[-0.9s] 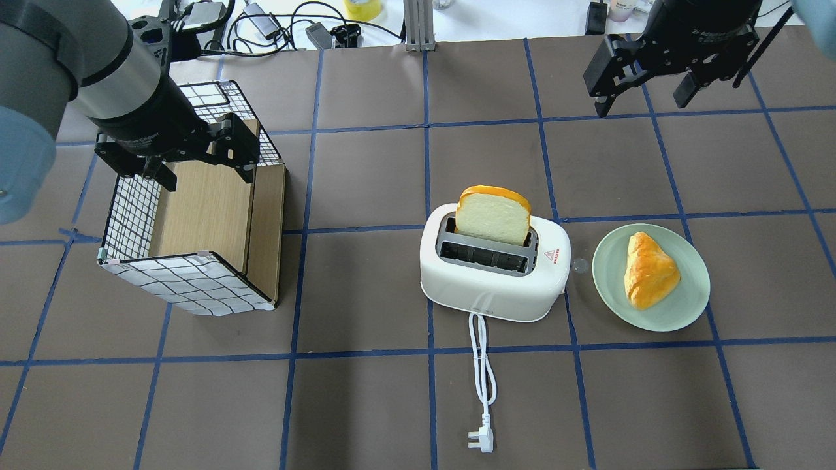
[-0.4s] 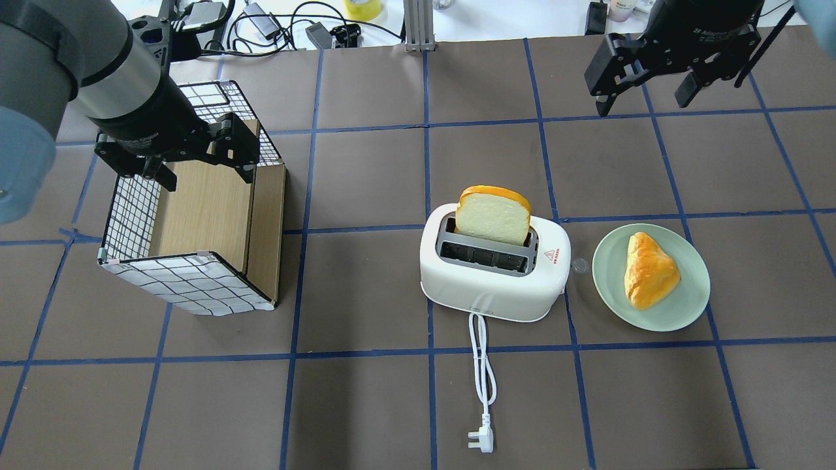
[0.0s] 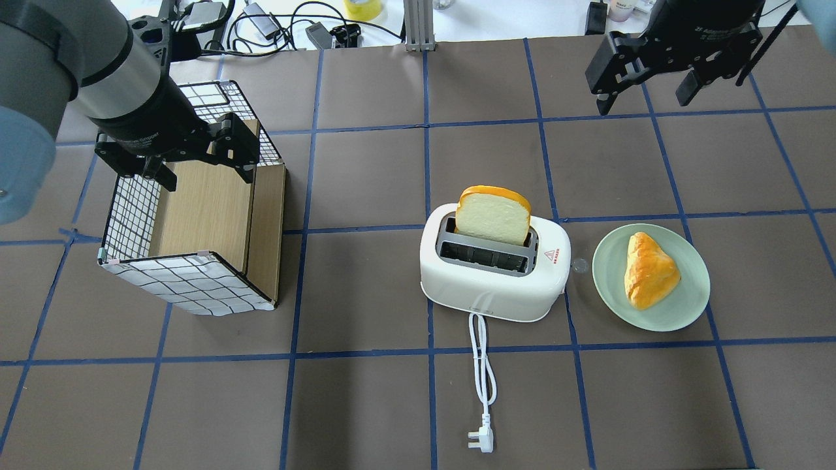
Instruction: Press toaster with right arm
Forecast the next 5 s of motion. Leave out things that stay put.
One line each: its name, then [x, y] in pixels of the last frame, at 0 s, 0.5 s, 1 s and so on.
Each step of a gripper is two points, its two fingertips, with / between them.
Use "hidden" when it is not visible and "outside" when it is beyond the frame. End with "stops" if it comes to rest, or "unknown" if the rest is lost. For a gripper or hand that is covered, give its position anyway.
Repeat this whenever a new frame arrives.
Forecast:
robot's right gripper: [603, 110]/[677, 101] [596, 112]/[667, 105] [610, 137]/[641, 137] [593, 171]/[593, 171] [576, 206]/[576, 206] [574, 235]/[574, 235] [587, 259]/[588, 259] [585, 263]/[585, 263] [583, 266]/[583, 266] [580, 266]/[581, 266] [577, 271]/[577, 271]

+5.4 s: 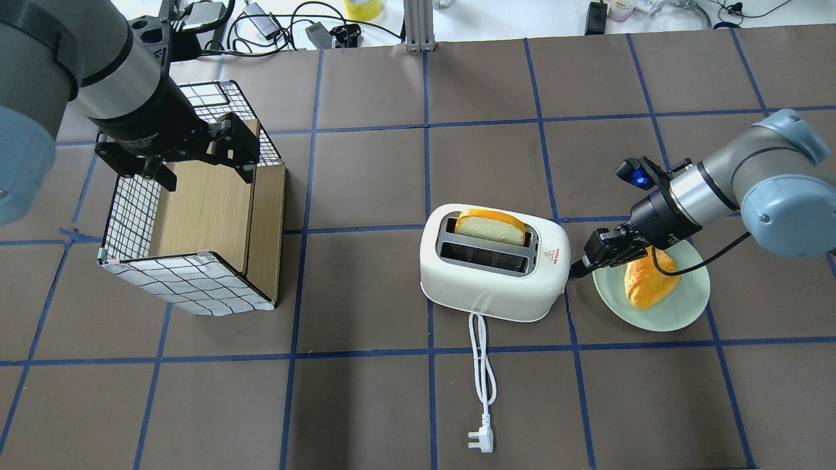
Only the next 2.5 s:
robot's right gripper: [575, 274]/[576, 274] [574, 276]/[574, 276] [586, 269]/[586, 269] [632, 205]/[633, 205] [614, 147]/[616, 147] [576, 116]/[619, 113]

